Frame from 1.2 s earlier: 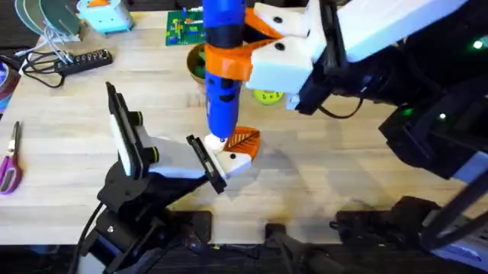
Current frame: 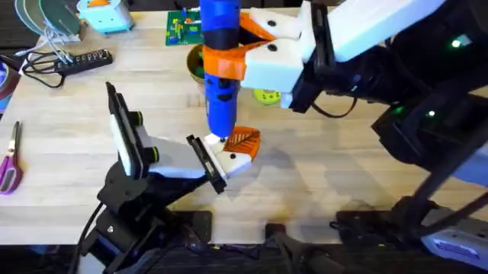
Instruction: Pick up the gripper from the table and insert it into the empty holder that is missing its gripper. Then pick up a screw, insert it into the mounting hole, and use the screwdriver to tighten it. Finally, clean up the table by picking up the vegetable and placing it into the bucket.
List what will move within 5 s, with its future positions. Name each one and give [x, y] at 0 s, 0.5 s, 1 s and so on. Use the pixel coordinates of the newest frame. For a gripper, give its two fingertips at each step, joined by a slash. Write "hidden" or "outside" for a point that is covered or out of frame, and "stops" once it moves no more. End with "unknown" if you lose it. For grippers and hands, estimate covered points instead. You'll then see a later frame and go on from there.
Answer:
blue electric screwdriver: [222, 53] [245, 20] [317, 9] hidden hidden [326, 62] stops
left gripper: [258, 130]/[260, 132] [258, 130]/[260, 132] [258, 130]/[260, 132] [258, 130]/[260, 132] [249, 123]/[262, 134] [238, 114]/[264, 136] [227, 110]/[259, 133] [216, 109]/[249, 128] [211, 115]/[241, 131] [210, 127]/[234, 139] [212, 139]/[228, 147]
right gripper: [204, 59]/[215, 33] [229, 14]/[243, 0] [300, 31]/[319, 7] [304, 59]/[310, 43] [302, 68]/[299, 49] [299, 73]/[288, 47] [296, 76]/[282, 48] [295, 78]/[280, 49] [294, 80]/[279, 52] [294, 81]/[278, 54] [294, 83]/[278, 56]

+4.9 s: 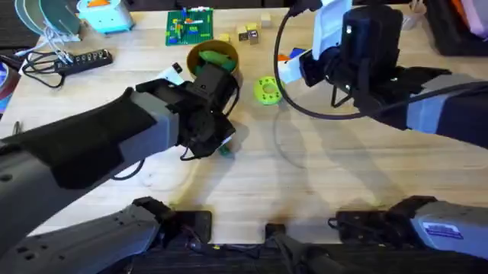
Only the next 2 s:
left gripper: [209, 135]/[229, 145] [207, 97]/[219, 102] [197, 56]/[209, 61] [193, 50]/[212, 55] [193, 51]/[222, 58]
right gripper: [294, 83]/[278, 56] [294, 83]/[278, 56] [294, 83]/[278, 56] [299, 89]/[281, 66] [308, 99]/[285, 81]

